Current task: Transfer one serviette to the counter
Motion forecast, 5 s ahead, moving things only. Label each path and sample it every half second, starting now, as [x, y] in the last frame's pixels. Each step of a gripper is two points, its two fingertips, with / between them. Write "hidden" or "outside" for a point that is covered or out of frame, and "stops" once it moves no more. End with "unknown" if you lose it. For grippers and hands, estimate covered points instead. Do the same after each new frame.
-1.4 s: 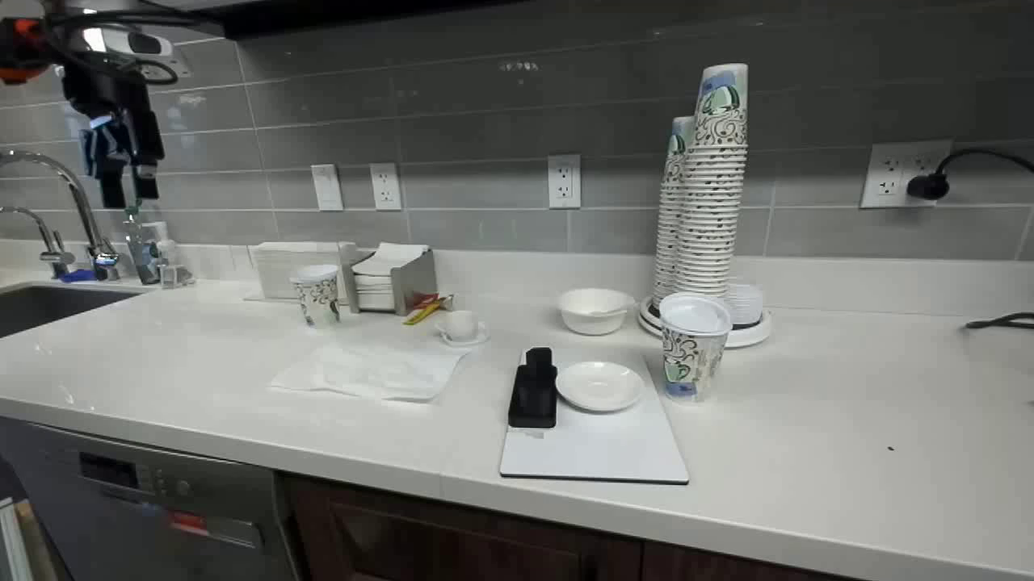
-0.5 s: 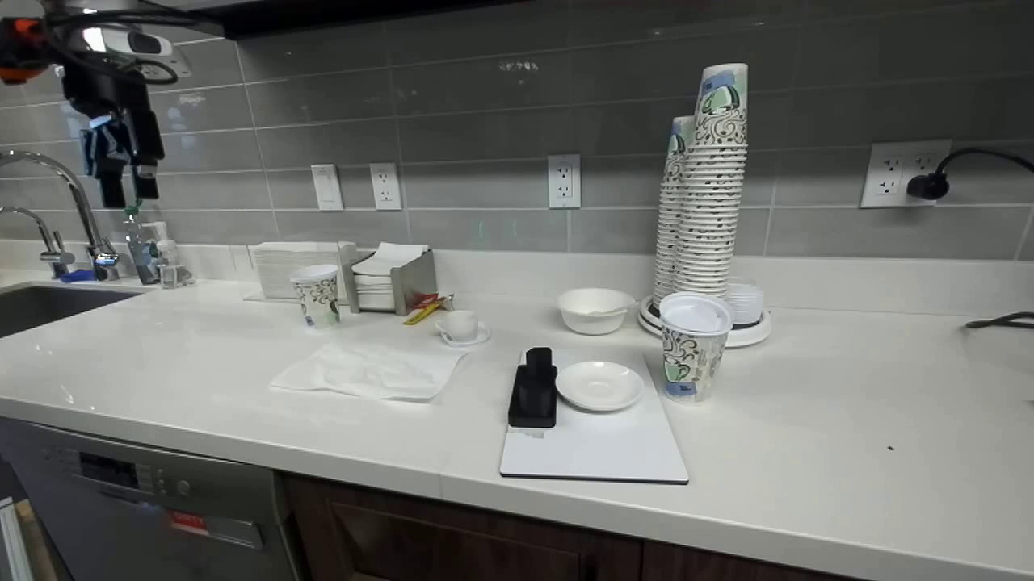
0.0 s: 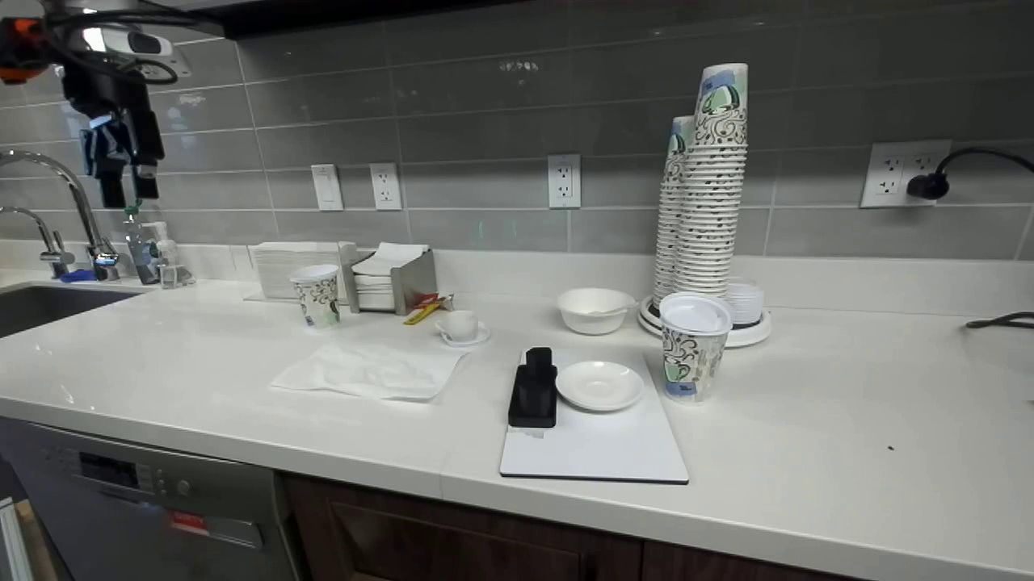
gripper: [149, 197]/[120, 207] [210, 188]/[183, 195] [312, 201]/[288, 197] [365, 224]/[345, 217] [379, 248]/[357, 242] [382, 247]/[360, 241] [383, 254]/[359, 248] [387, 260]/[366, 255] [389, 264]/[372, 260] stops

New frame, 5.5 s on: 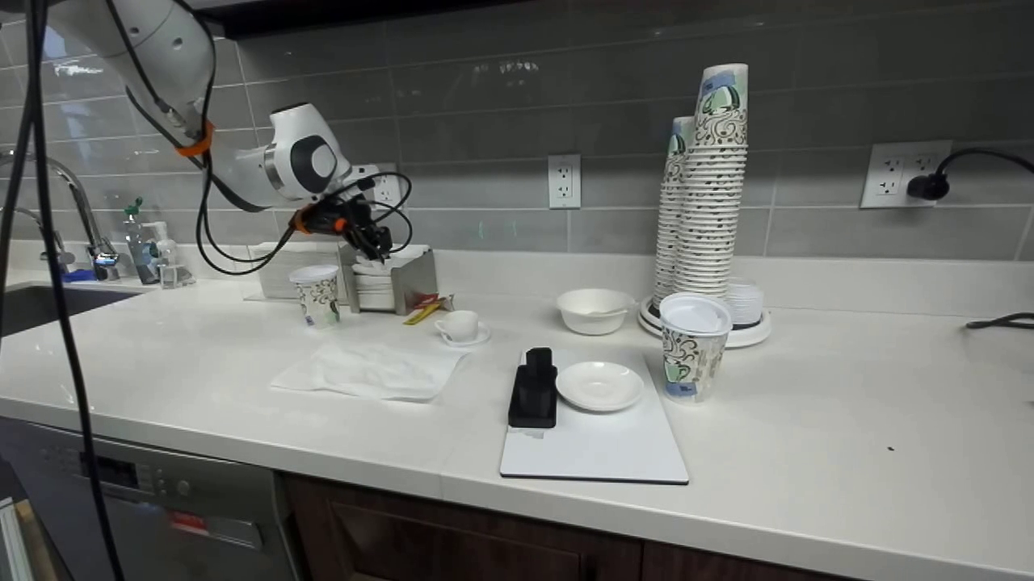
white paper serviette: [391, 258] [391, 257] [391, 255] [390, 253] [390, 250] [392, 238] [407, 219] [421, 219] [423, 251] [396, 281] [359, 308]
gripper: [389, 264]/[377, 262] [387, 260]/[376, 258] [384, 259]/[377, 258] [385, 253]/[380, 253] [384, 246]/[384, 246] [382, 227]/[382, 227] [388, 200]/[388, 200] [399, 196]/[399, 196] [402, 217]/[402, 216] [376, 254]/[376, 253] [332, 292]/[332, 292]

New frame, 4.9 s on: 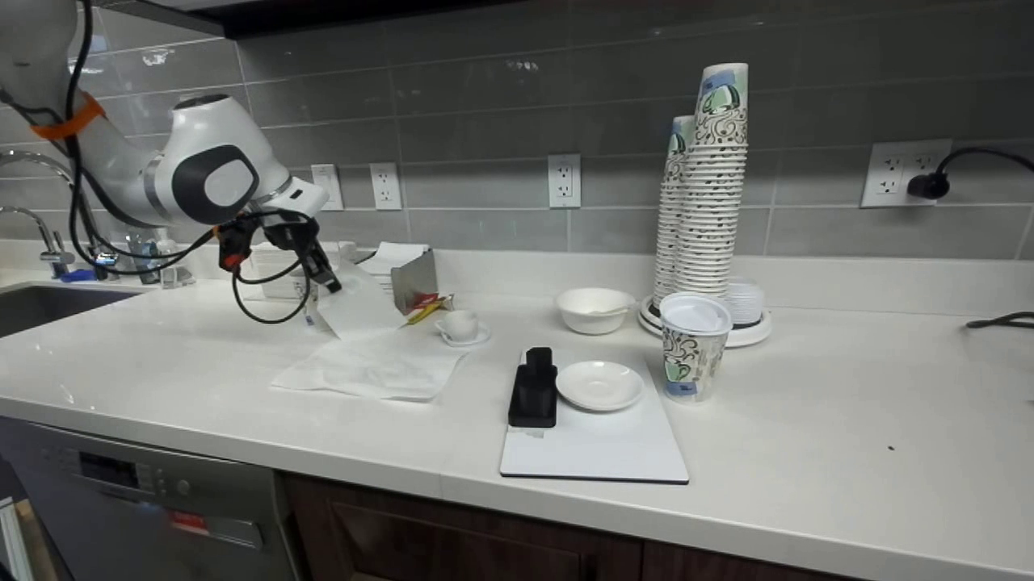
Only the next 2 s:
white paper serviette: [359, 307] [365, 316] [369, 332] [372, 343] [373, 350]
gripper: [336, 289]/[336, 288] [348, 298]/[348, 298] [358, 322]/[358, 322] [364, 344]/[363, 335] [363, 319]/[351, 303]

